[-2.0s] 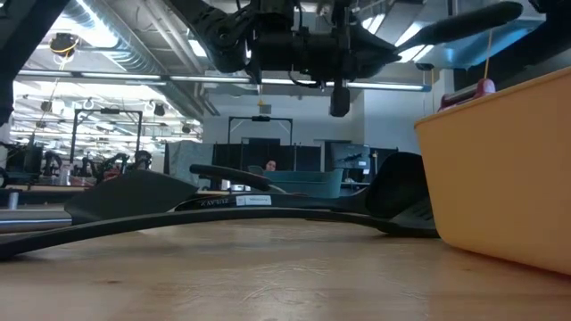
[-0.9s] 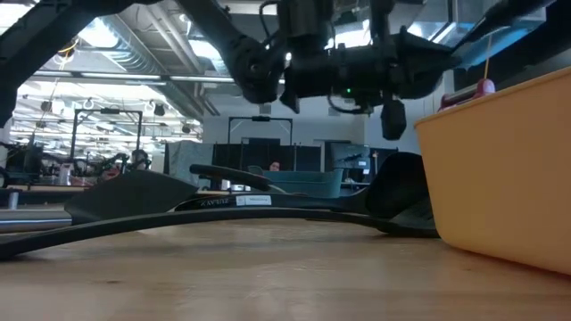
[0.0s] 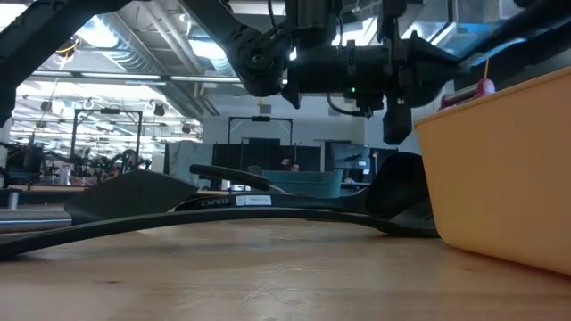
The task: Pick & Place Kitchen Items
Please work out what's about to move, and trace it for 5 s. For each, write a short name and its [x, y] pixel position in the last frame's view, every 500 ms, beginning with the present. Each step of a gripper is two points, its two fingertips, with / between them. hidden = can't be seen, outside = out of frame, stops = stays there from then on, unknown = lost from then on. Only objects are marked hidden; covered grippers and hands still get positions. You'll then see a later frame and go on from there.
black serving spoon: [494, 44] [499, 55] [501, 67] [504, 70] [505, 70] [508, 76] hidden hidden hidden hidden hidden
robot's left gripper: [464, 65]/[464, 64] [462, 80]/[461, 79] [455, 89]/[455, 87] [456, 93]/[456, 88] [457, 98]/[459, 83] [464, 68]/[463, 45] outside outside outside outside outside
robot's right gripper: outside [556, 24]/outside outside outside outside outside outside outside outside outside outside

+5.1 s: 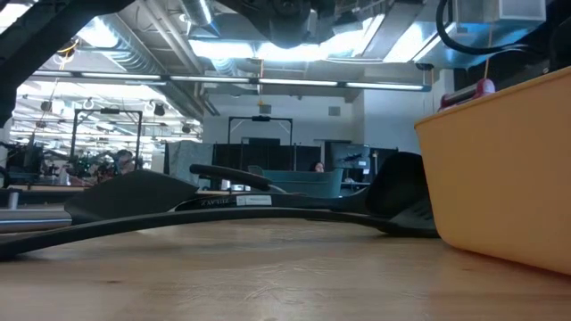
robot's left gripper: outside outside outside outside outside outside outside outside outside [207, 11]/[207, 7] [178, 130]/[180, 127]
robot's right gripper: outside outside outside [496, 1]/[524, 39] outside/[495, 36] [457, 3]/[488, 40] outside/[480, 38] [383, 11]/[412, 45] outside/[339, 28] outside/[337, 32] outside/[338, 19]

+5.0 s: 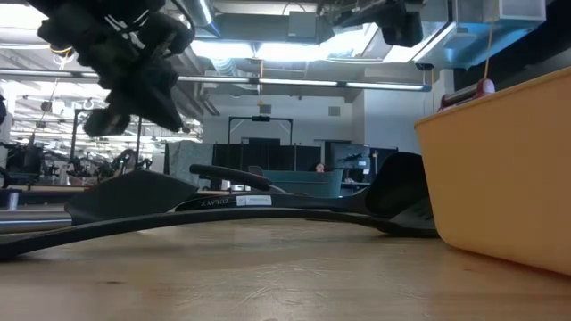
robot's left gripper: [178, 130]/[180, 127] [174, 120]/[176, 118] [196, 92]/[198, 89] [196, 85]/[198, 82] [197, 86]/[199, 82] [198, 86]/[199, 83] [198, 86]/[200, 83] [199, 86]/[200, 83] [199, 87]/[201, 84] [197, 90]/[199, 87] [109, 167]/[110, 167]
robot's right gripper: outside/[338, 19] outside/[371, 32] [433, 43]/[456, 77] [504, 102]/[518, 118] [541, 84]/[550, 101] [510, 100]/[520, 114] [444, 100]/[447, 102] [486, 131]/[488, 133] [483, 132]/[485, 134] [506, 127]/[508, 128] [479, 112]/[482, 115]

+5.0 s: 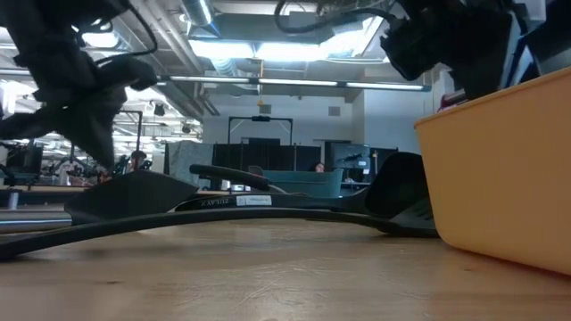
orange-handled tool: hidden hidden hidden hidden hidden hidden hidden [193, 108] [203, 74] [204, 11] hidden
robot's left gripper: [109, 167]/[110, 167] [77, 193]/[104, 187] [69, 217]/[108, 216] [82, 216]/[108, 216] [98, 214]/[119, 214] [112, 212]/[122, 211] [122, 207]/[125, 207] [164, 154]/[166, 152] [208, 75]/[209, 72] [211, 22]/[211, 20] outside
robot's right gripper: [479, 112]/[482, 115] [435, 105]/[438, 109] [433, 104]/[436, 107] [430, 104]/[432, 108] [425, 106]/[427, 110] [425, 106]/[427, 109] [413, 99]/[415, 103] [382, 70]/[384, 76] outside outside outside

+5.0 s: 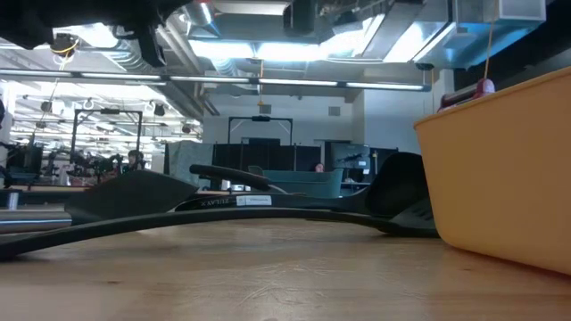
orange-handled tool: hidden hidden hidden hidden hidden hidden [196, 7] [278, 15] [381, 26] [486, 36] [528, 62]
robot's left gripper: outside outside outside outside outside outside [199, 8]/outside [203, 32]/[201, 3] stops
robot's right gripper: outside outside outside outside outside outside outside [254, 1]/[255, 3] outside outside outside

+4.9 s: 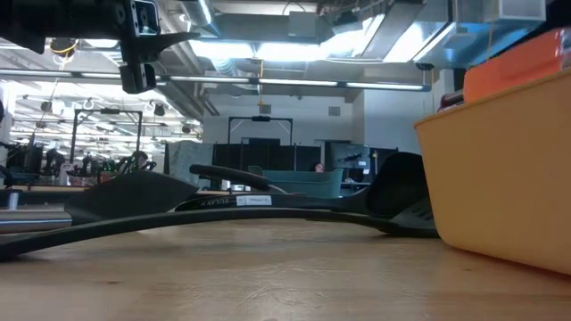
robot's left gripper: [199, 34]/[197, 3] [199, 34]/[197, 4] [199, 34]/[197, 4] [199, 34]/[197, 4] [199, 34]/[197, 4] [198, 32]/[196, 2] [197, 35]/[196, 4] [175, 58]/[175, 25] [45, 31]/outside outside outside
robot's right gripper: outside outside outside outside outside [468, 6]/[483, 32] outside outside outside [222, 54]/[231, 76] [179, 83]/[184, 94]

